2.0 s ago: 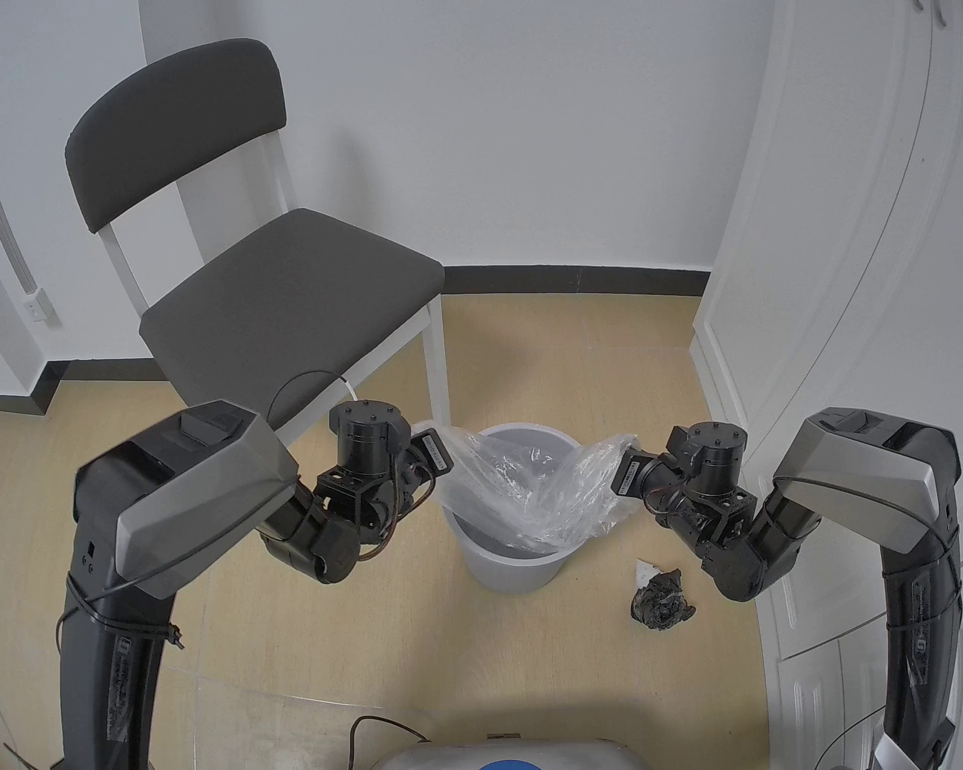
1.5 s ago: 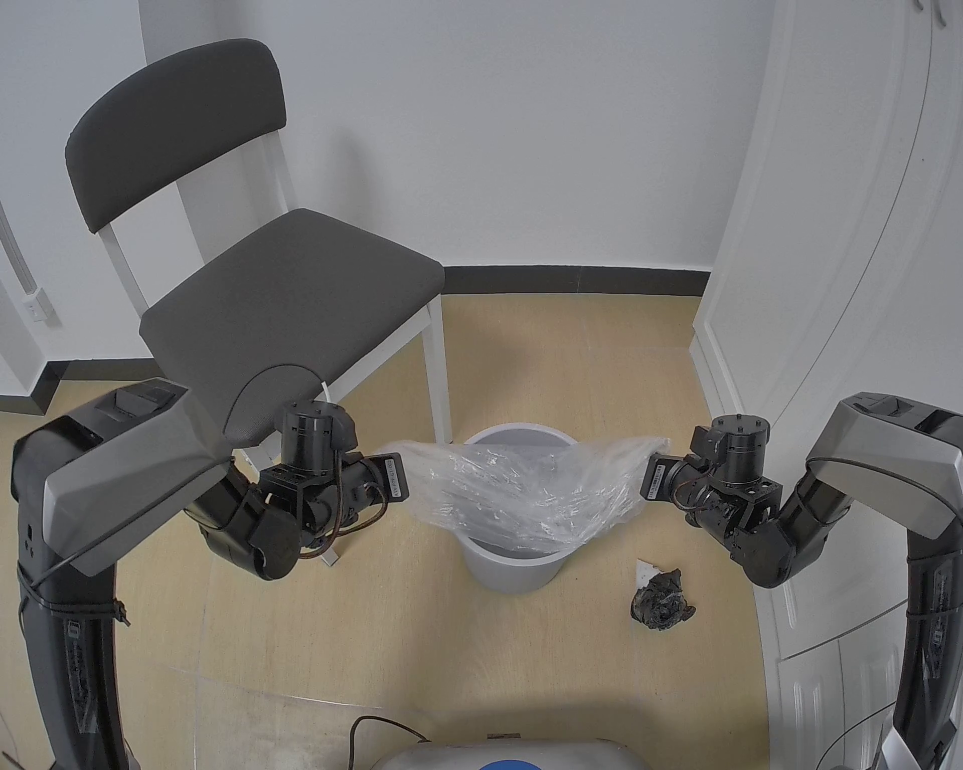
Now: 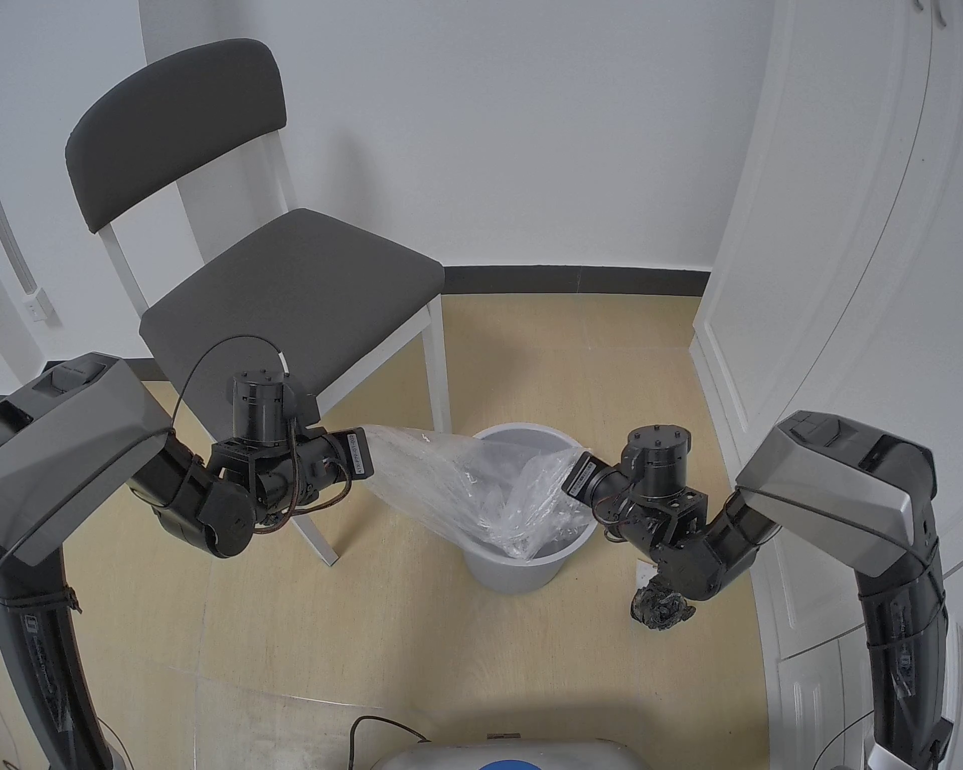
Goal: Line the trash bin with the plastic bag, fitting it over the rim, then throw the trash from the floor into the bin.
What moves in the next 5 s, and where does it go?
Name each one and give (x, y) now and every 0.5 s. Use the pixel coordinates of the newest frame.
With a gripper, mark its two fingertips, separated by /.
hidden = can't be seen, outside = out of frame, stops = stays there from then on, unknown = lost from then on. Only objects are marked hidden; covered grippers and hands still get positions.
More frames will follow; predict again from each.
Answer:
clear plastic bag: (479, 492) (469, 487) (469, 486) (493, 490) (512, 494) (516, 497) (515, 498) (513, 499) (512, 495) (515, 493) (519, 499)
robot's left gripper: (361, 442)/(365, 442) (360, 431)/(363, 430) (368, 425)/(372, 424) (400, 430)/(403, 429) (421, 441)/(425, 440) (433, 450)/(437, 449) (412, 459)/(416, 458) (398, 461)/(401, 460) (368, 474)/(372, 473) (359, 479)/(363, 479) (355, 489)/(359, 489)
robot's right gripper: (574, 465)/(577, 467) (553, 469)/(555, 470) (553, 477)/(556, 479) (583, 470)/(585, 471) (599, 458)/(602, 459) (606, 455)/(608, 457) (609, 458)/(612, 460) (623, 459)/(625, 461) (647, 467)/(650, 468) (670, 488)/(673, 488) (687, 500)/(690, 500)

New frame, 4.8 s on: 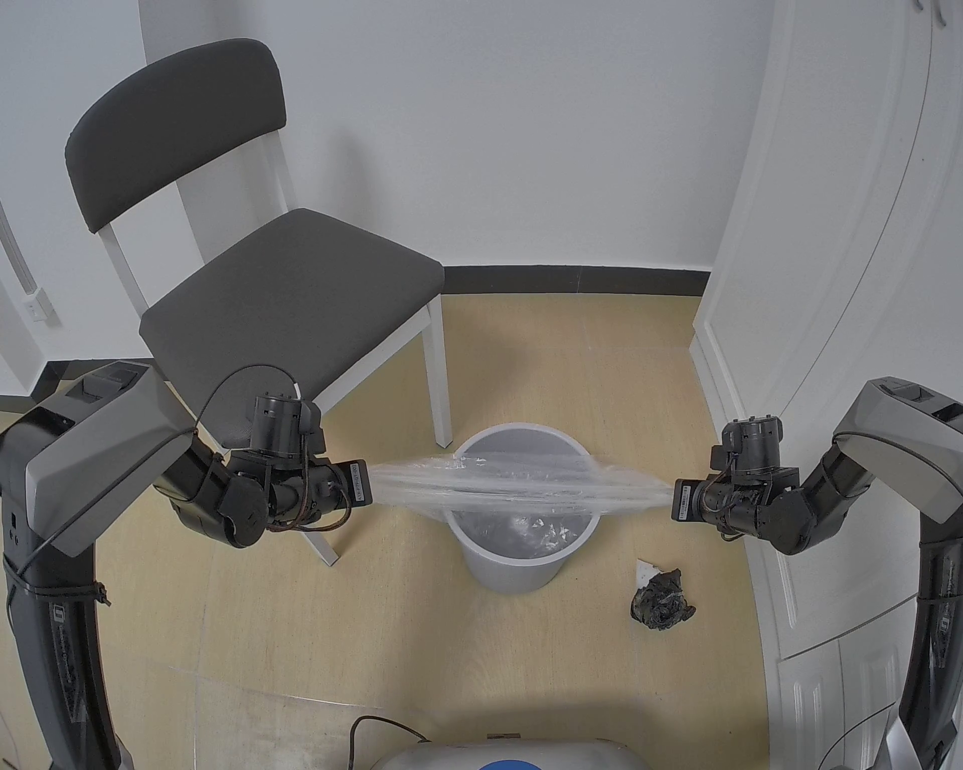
clear plastic bag: (518, 495) (522, 505) (522, 515) (521, 525) (520, 532) (517, 535) (515, 537) (512, 538) (513, 540) (518, 540) (524, 536)
robot's left gripper: (355, 482)/(358, 481) (361, 504)/(365, 504) (357, 538)/(360, 539) (367, 547)/(370, 548) (384, 514)/(388, 514) (382, 519)/(386, 520) (391, 523)/(395, 523) (389, 523)/(393, 523) (390, 525)/(395, 526) (354, 521)/(413, 525) (344, 525)/(403, 529)
robot's right gripper: (684, 494)/(687, 494) (688, 515)/(691, 515) (690, 544)/(692, 543) (676, 556)/(679, 555) (661, 525)/(663, 525) (646, 525)/(649, 525) (649, 526)/(652, 526) (627, 533)/(665, 530) (624, 533)/(674, 527) (643, 521)/(682, 524) (676, 520)/(708, 522)

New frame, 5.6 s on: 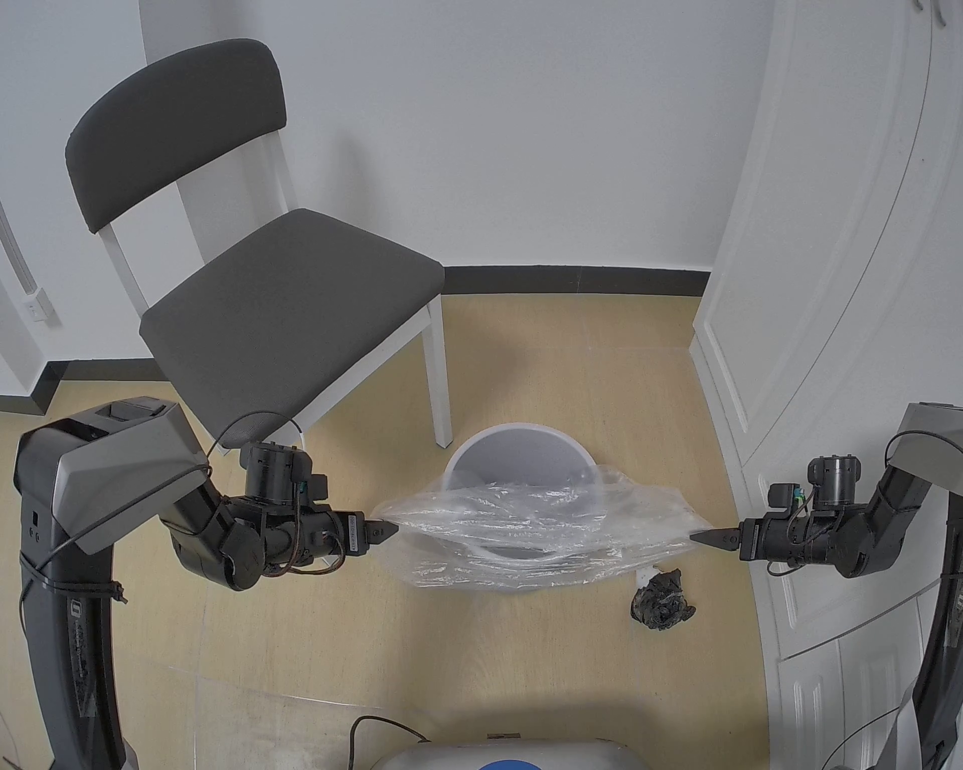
clear plastic bag: (531, 531) (531, 530) (531, 530) (530, 531) (521, 540) (517, 542) (516, 543) (517, 543) (518, 542) (510, 540) (506, 538)
robot's left gripper: (337, 524)/(395, 527) (343, 527)/(401, 531) (350, 525)/(410, 531) (351, 527)/(412, 533) (358, 521)/(420, 528) (354, 537)/(411, 575) (350, 539)/(394, 595) (360, 529)/(405, 583) (398, 532)/(406, 539) (393, 494)/(397, 496) (390, 463)/(393, 465)
robot's right gripper: (695, 536)/(728, 535) (698, 520)/(731, 516) (672, 517)/(712, 505) (671, 516)/(717, 501) (652, 549)/(704, 528) (649, 570)/(694, 561) (647, 560)/(691, 557) (647, 561)/(691, 558) (650, 561)/(694, 559) (672, 573)/(707, 568) (706, 575)/(738, 567)

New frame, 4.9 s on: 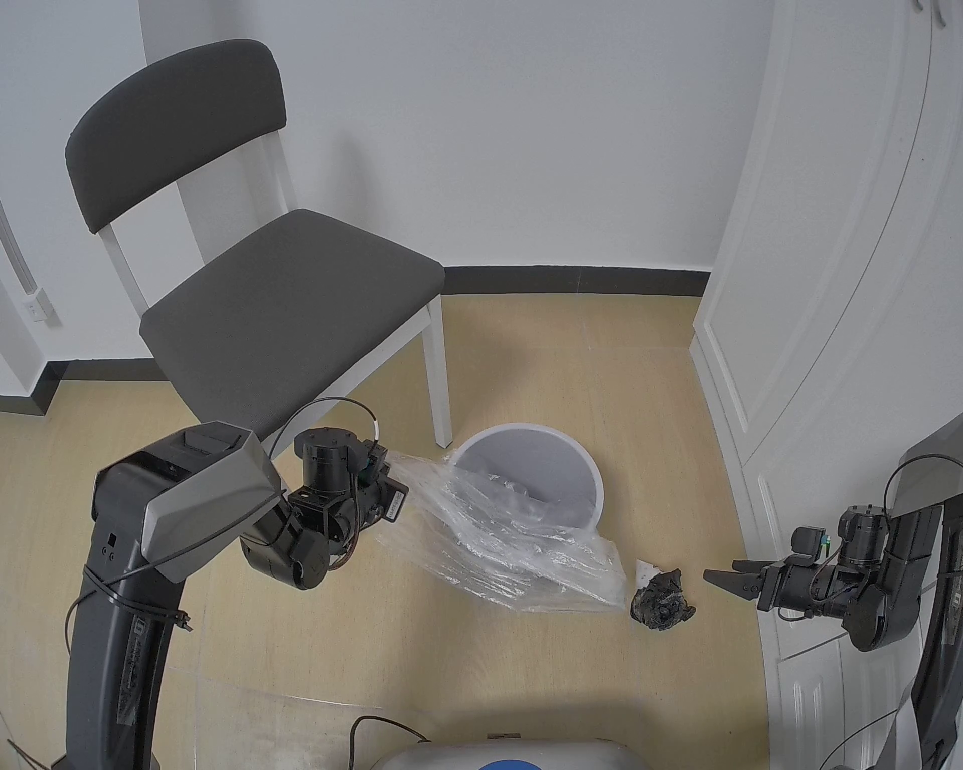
clear plastic bag: (504, 538) (510, 538) (513, 538) (513, 536) (511, 534) (509, 534) (506, 531) (505, 531) (510, 527) (513, 517) (512, 506)
robot's left gripper: (384, 464)/(387, 466) (406, 454)/(409, 455) (420, 449)/(424, 451) (423, 448)/(427, 448) (428, 443)/(432, 444) (426, 445)/(432, 446) (393, 438)/(461, 451) (385, 440)/(454, 453) (379, 433)/(450, 450) (374, 427)/(445, 443) (368, 418)/(439, 433)
robot's right gripper: (708, 577)/(735, 567) (663, 547)/(708, 542) (606, 489)/(668, 481) (554, 516)/(617, 470) (510, 585)/(566, 527) (489, 576)/(543, 527) (513, 548)/(522, 541) (528, 523)/(530, 521) (550, 490)/(552, 488) (560, 462)/(563, 460) (567, 435)/(570, 434)

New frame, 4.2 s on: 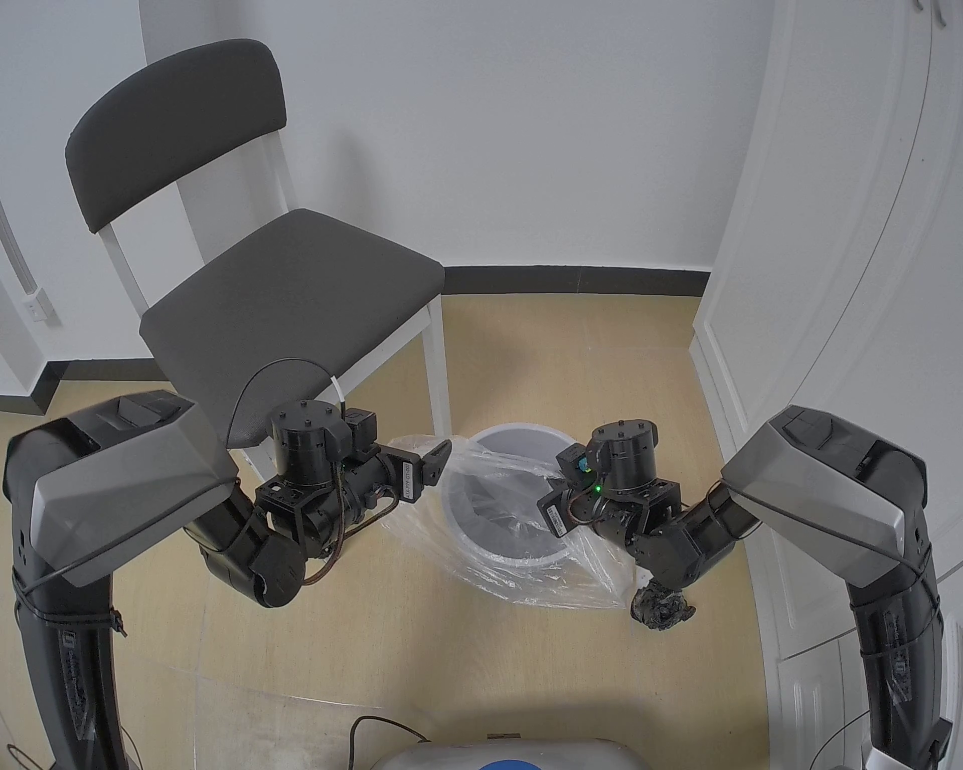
clear plastic bag: (513, 523) (512, 512) (512, 501) (510, 491) (509, 480) (514, 485) (517, 487) stops
robot's left gripper: (374, 429)/(445, 445) (373, 422)/(444, 438) (368, 418)/(439, 433) (368, 416)/(439, 431) (367, 413)/(438, 428) (367, 413)/(438, 428) (369, 415)/(440, 431) (370, 418)/(441, 433) (371, 421)/(442, 437) (377, 433)/(446, 449) (373, 426)/(440, 434)
robot's right gripper: (553, 478)/(556, 476) (562, 451)/(565, 449) (571, 430)/(574, 428) (575, 409)/(578, 408) (576, 385)/(579, 384) (594, 400)/(597, 399) (608, 397)/(612, 395) (578, 398)/(636, 382) (581, 420)/(639, 400) (568, 445)/(630, 417) (583, 484)/(644, 451)

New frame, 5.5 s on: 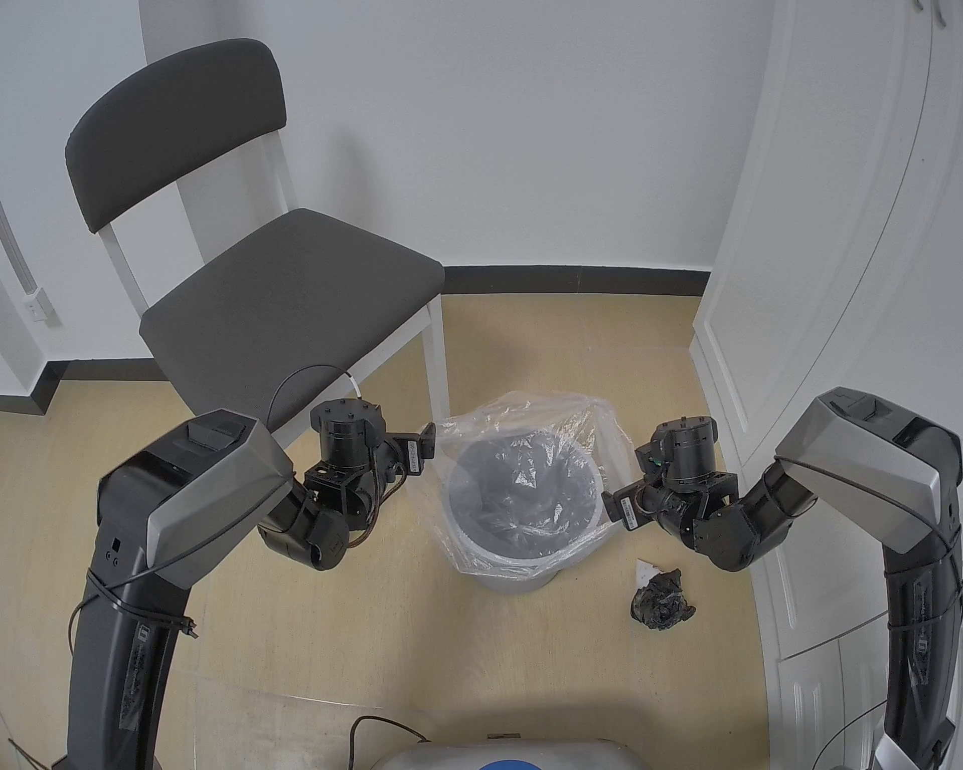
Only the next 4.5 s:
clear plastic bag: (528, 486) (531, 502) stops
robot's left gripper: (364, 427)/(429, 428) (361, 449)/(425, 452) (357, 467)/(419, 471) (355, 466)/(417, 469) (347, 468)/(408, 470) (351, 475)/(413, 478) (357, 470)/(420, 475) (361, 477)/(423, 484) (365, 475)/(427, 482) (364, 460)/(425, 461)
robot's right gripper: (610, 494)/(669, 465) (626, 519)/(683, 492) (621, 536)/(677, 510) (614, 508)/(668, 484) (617, 496)/(669, 475) (627, 498)/(682, 476) (624, 483)/(682, 459) (583, 460)/(641, 436) (570, 436)/(626, 416) (563, 428)/(619, 416)

